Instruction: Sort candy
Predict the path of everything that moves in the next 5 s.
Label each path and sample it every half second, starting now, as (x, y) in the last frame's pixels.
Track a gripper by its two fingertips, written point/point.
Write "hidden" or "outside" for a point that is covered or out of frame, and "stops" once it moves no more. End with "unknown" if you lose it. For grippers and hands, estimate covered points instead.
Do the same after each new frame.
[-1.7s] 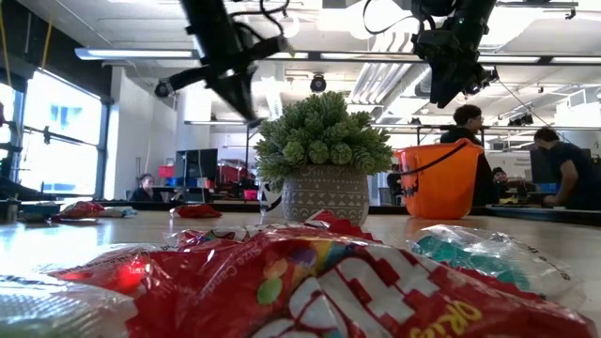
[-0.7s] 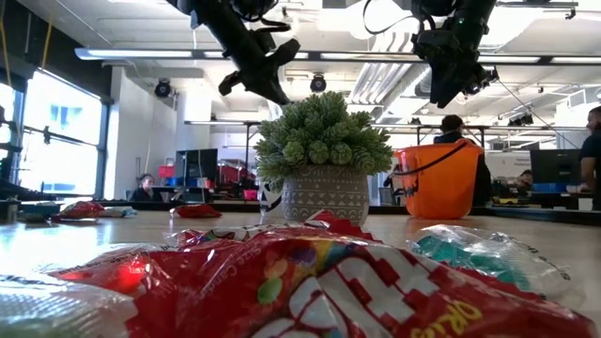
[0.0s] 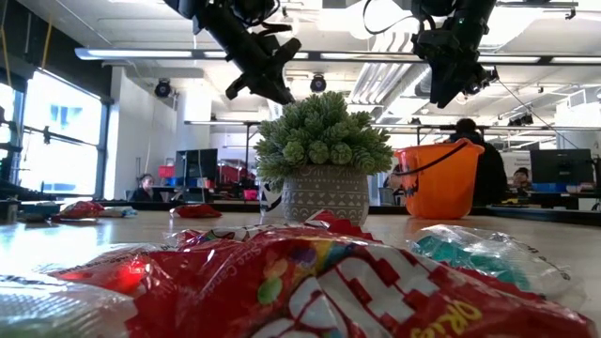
white and blue candy bar: (116, 212) (116, 212) (116, 212) (116, 212) (116, 212) (116, 212) (116, 212) (117, 212) (118, 211) (119, 210) (127, 192)
robot's left gripper: (289, 103)/(289, 103) (288, 103)/(290, 102) (283, 107)/(289, 104) (197, 130)/(203, 129) (124, 143)/(125, 146) (113, 171)/(111, 174) (106, 183)/(104, 187) (105, 202)/(103, 206) (113, 211)/(110, 214) (112, 213)/(112, 213) (128, 190)/(129, 190)

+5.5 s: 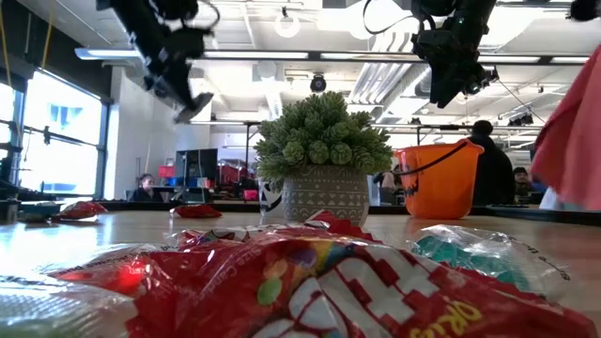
white and blue candy bar: (193, 108) (238, 99) (284, 90) hidden hidden hidden hidden hidden hidden hidden hidden
robot's left gripper: (194, 109)/(194, 109) (256, 81)/(257, 81) (290, 91)/(291, 90) (290, 92)/(293, 90) (270, 114)/(272, 111) (220, 117)/(222, 116) (121, 142)/(123, 141) (84, 167)/(88, 165) (93, 164)/(100, 161) (122, 159)/(133, 154) (111, 161)/(127, 156)

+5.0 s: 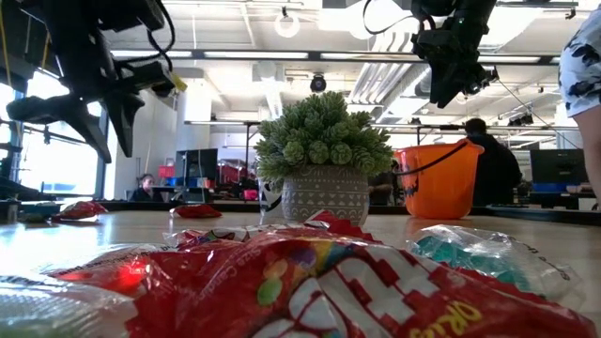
red Skittles packet: (195, 211) (195, 211) (195, 211) (195, 211) (195, 211) (195, 211) (197, 211) (202, 210) (220, 204) hidden (295, 108)
robot's left gripper: (111, 161)/(127, 156) (108, 170)/(130, 165) (124, 179)/(144, 174) (140, 185)/(158, 181) (175, 181)/(188, 178) (190, 183)/(192, 186) (199, 210)/(199, 216) (200, 214)/(203, 216) (232, 194)/(233, 193) (274, 151)/(274, 151) (296, 117)/(296, 117)

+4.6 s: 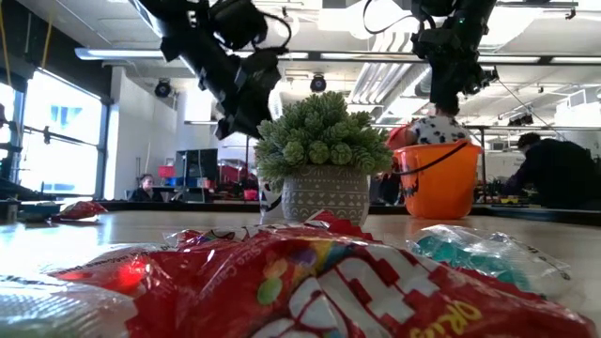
red Skittles packet: hidden (295, 108) (313, 92) (326, 77) (338, 61) (339, 58) (339, 57) (344, 49) (348, 40) (352, 48) (356, 56)
robot's left gripper: (280, 143)/(280, 143) (299, 113)/(299, 113) (315, 94)/(315, 94) (318, 91)/(318, 91) (336, 55)/(336, 55) (340, 37)/(340, 37) (335, 49)/(335, 49) (340, 39)/(340, 39) (343, 28)/(343, 28) (343, 30)/(343, 30) (339, 39)/(343, 30)
robot's right gripper: (433, 104)/(439, 108) (428, 102)/(435, 107) (409, 96)/(418, 102) (401, 89)/(410, 97) (367, 40)/(373, 55) (356, 26)/(359, 37) (359, 22)/(356, 30) (356, 26)/(353, 33) (354, 33)/(351, 39) (353, 37)/(353, 38) (359, 49)/(359, 49)

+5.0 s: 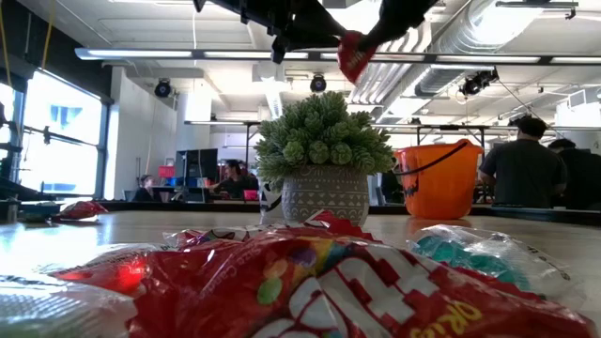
red Skittles packet: (356, 56) (410, 83) hidden hidden hidden hidden hidden hidden hidden hidden hidden
robot's left gripper: (339, 39)/(343, 30) (334, 49)/(339, 39) (329, 56)/(335, 46) (315, 81)/(321, 72) (208, 136)/(212, 129) (201, 136)/(202, 129) (185, 139)/(182, 134) (183, 138)/(180, 134) (182, 137)/(179, 132) (176, 138)/(173, 133) (164, 139)/(160, 137)
robot's right gripper: (359, 49)/(359, 49) (424, 80)/(424, 80) (440, 116)/(441, 116) (429, 112)/(437, 121) (471, 97)/(472, 108) (578, 105)/(581, 115) outside outside outside outside outside

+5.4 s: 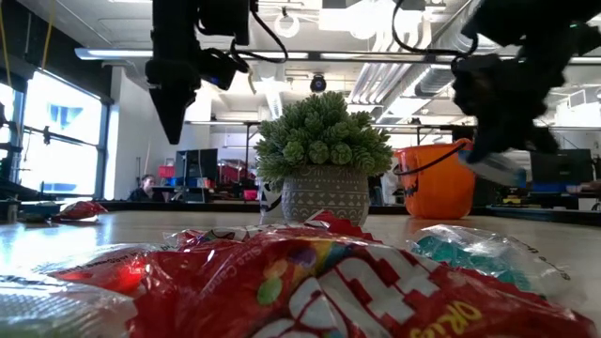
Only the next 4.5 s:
white and blue candy bar: (492, 168) (404, 123) hidden hidden hidden hidden hidden hidden hidden hidden
robot's left gripper: (176, 142)/(175, 143) (181, 146)/(184, 147) (187, 150)/(191, 150) (184, 151)/(188, 152) (183, 151)/(188, 152) (183, 151)/(188, 152) (183, 151)/(188, 152) (184, 151)/(187, 152) (182, 152)/(184, 152) (176, 152)/(177, 152)
robot's right gripper: (474, 166)/(475, 166) (388, 110)/(389, 110) (322, 106)/(322, 106) (286, 120)/(286, 121) (281, 118)/(288, 129) (304, 105)/(313, 122) (398, 80)/(407, 96) (517, 2)/(522, 32) outside outside

